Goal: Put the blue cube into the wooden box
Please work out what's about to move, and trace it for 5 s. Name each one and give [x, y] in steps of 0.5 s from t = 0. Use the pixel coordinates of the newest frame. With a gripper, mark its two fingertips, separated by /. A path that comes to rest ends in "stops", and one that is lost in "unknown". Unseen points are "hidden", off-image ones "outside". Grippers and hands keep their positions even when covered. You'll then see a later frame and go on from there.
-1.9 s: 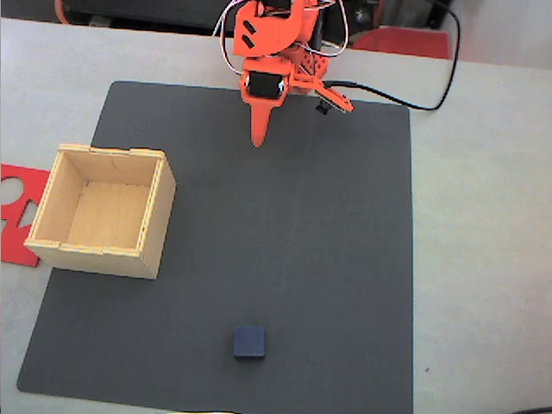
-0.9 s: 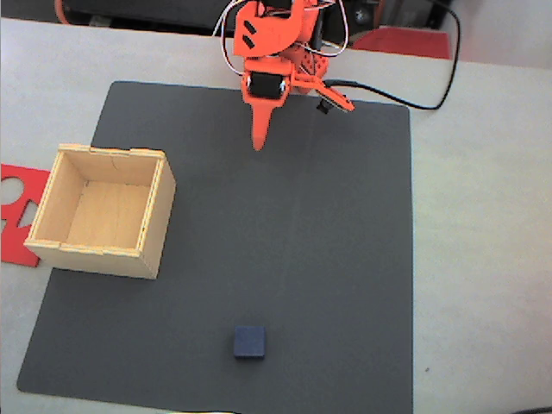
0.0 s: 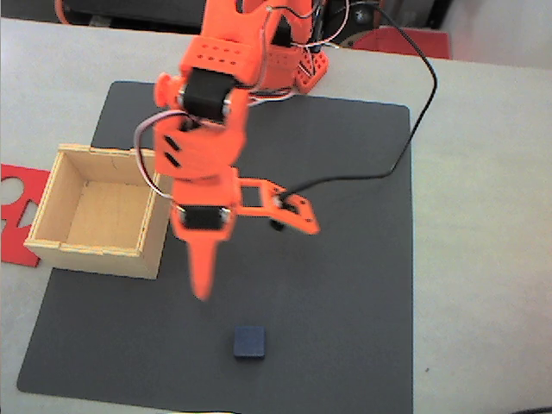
blue cube: [249, 342] [249, 342] [249, 342] [249, 342] [249, 345] [207, 325] [156, 254] [114, 167] [59, 135] [76, 181] [100, 205]
gripper: [199, 263]/[197, 293] [237, 305]/[253, 342] [227, 319]/[238, 358] [230, 326]/[238, 365] [240, 334]/[248, 361] [230, 333]/[233, 350] [170, 235]/[169, 248] [121, 153]/[108, 165] [65, 119]/[48, 128] [77, 168]/[64, 181] [106, 198]/[96, 212]

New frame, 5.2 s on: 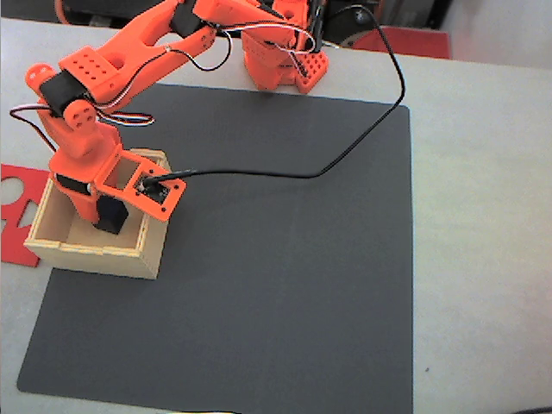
blue cube: [110, 214] [108, 214] [112, 217] [122, 225] [124, 230] stops
gripper: [109, 202]/[99, 217] [117, 203]/[106, 222] [111, 199]/[101, 215] [122, 212]/[113, 228] [128, 215]/[111, 246] [121, 211]/[115, 221] [88, 179]/[88, 179] [212, 38]/[212, 38] [273, 71]/[273, 71] [266, 83]/[266, 83] [257, 143]/[257, 143]

